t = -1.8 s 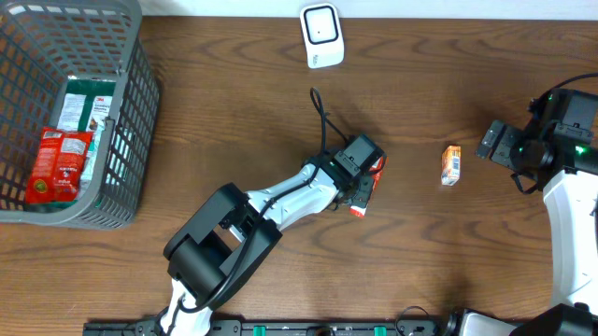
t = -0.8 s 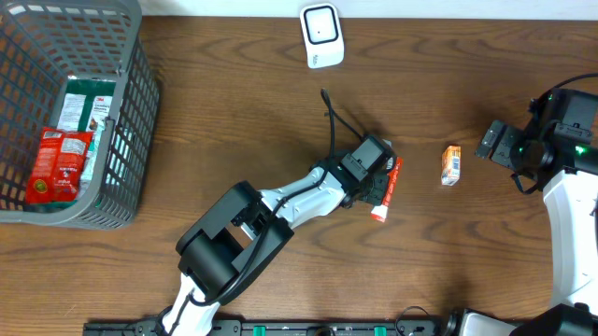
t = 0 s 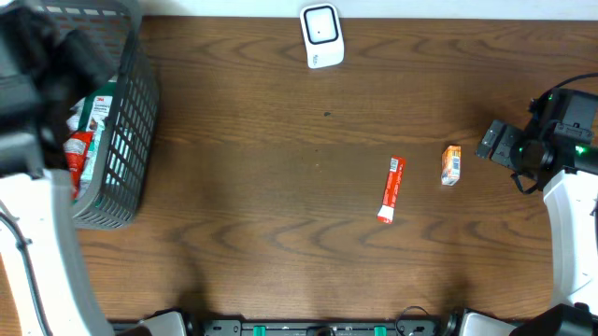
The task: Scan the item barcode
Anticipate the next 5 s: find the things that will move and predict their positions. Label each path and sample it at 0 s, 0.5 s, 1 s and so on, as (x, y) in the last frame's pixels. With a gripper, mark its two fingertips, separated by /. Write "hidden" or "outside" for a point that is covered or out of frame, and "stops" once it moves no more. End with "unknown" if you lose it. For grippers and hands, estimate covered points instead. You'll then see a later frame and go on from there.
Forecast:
light teal packet: (92, 157) (92, 157) (92, 157) (92, 157) hidden hidden hidden (87, 138) (63, 118) (45, 88) (175, 115)
robot's left gripper: (46, 76)/(78, 52) (45, 170)/(70, 144) (63, 169)/(92, 147) (90, 171)/(118, 153) (98, 173)/(120, 159) (102, 171)/(124, 158) (113, 162)/(115, 161) (88, 158)/(90, 156) (67, 139)/(70, 137) (8, 113)/(12, 109) (193, 136)/(197, 135)

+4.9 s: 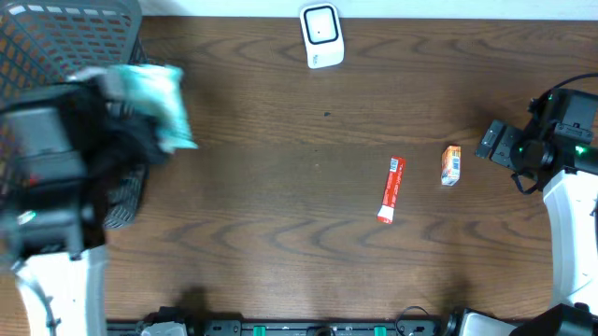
light teal packet: (154, 105) (260, 152) (349, 189) (374, 191) (383, 190) (367, 192) (382, 192) (378, 188) stops
robot's left gripper: (154, 123)/(158, 122) (291, 171)/(294, 171) (336, 192)/(339, 192) (363, 207)/(366, 206) (377, 192)/(379, 191) (359, 199)/(362, 199) (368, 194)/(374, 193) (357, 165)/(362, 165) (374, 199)/(375, 199) (369, 217)/(371, 217) (384, 185)/(385, 186)

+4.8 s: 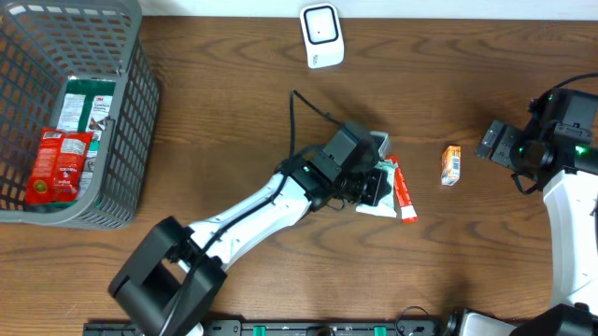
red snack pouch: (58, 166) (58, 166) (58, 166) (58, 166) (58, 166) (58, 166) (58, 166) (58, 166) (54, 164) (17, 124) (70, 74)
robot's left gripper: (387, 185)/(388, 186) (375, 200)/(376, 200) (386, 179)/(388, 179) (377, 173)/(378, 173) (348, 107)/(352, 108) (8, 78)/(43, 46) (19, 144)/(55, 122) (39, 164)/(78, 153) (52, 168)/(66, 165) (19, 134)/(24, 132) (27, 68)/(35, 64)

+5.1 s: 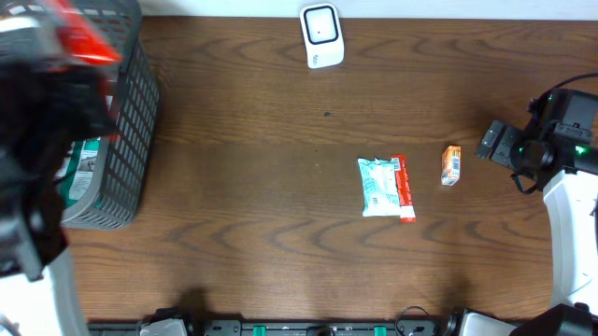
red snack pouch: (86, 63) (262, 142) (274, 156) (274, 164) (272, 167) (272, 169) (274, 170) (275, 171) stops
robot's left gripper: (83, 67)/(91, 66) (255, 144)/(261, 146) (271, 159)/(276, 161) (269, 165)/(273, 168) (260, 158)/(279, 171) (258, 144)/(278, 157) (272, 169)/(273, 170) (269, 184)/(271, 184) (289, 160)/(290, 160) (292, 177)/(294, 177) (275, 184)/(276, 184)

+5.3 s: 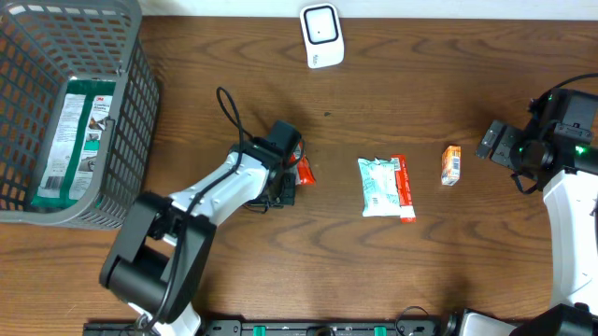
red snack pouch: (278, 173) (282, 159) (284, 155) (284, 155) (284, 155) (284, 155) (284, 155) (284, 155) (283, 154) (292, 157) (320, 164)
robot's left gripper: (271, 197)/(273, 197) (248, 170)/(251, 170) (231, 142)/(236, 142) (251, 134)/(257, 134) (253, 133)/(271, 132) (240, 110)/(261, 105) (251, 126)/(270, 121) (231, 148)/(254, 139) (244, 159)/(266, 148) (262, 159)/(281, 151) (300, 160)/(320, 158)

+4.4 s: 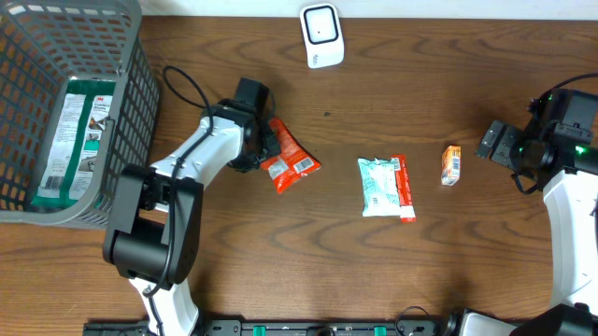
red snack pouch: (285, 155) (312, 162) (331, 168) (334, 168) stops
green and white 3M package: (76, 143) (76, 143) (76, 143) (76, 143) (76, 143) (76, 143) (76, 143) (74, 141) (68, 137) (53, 117) (27, 74)
robot's left gripper: (252, 160)/(270, 151) (293, 160)/(313, 157) (305, 162)/(326, 160) (314, 162)/(335, 160) (239, 69)/(275, 66) outside/(47, 48) (41, 126)/(87, 116) (73, 144)/(114, 137) (65, 157)/(98, 148) (82, 152)/(84, 152) outside

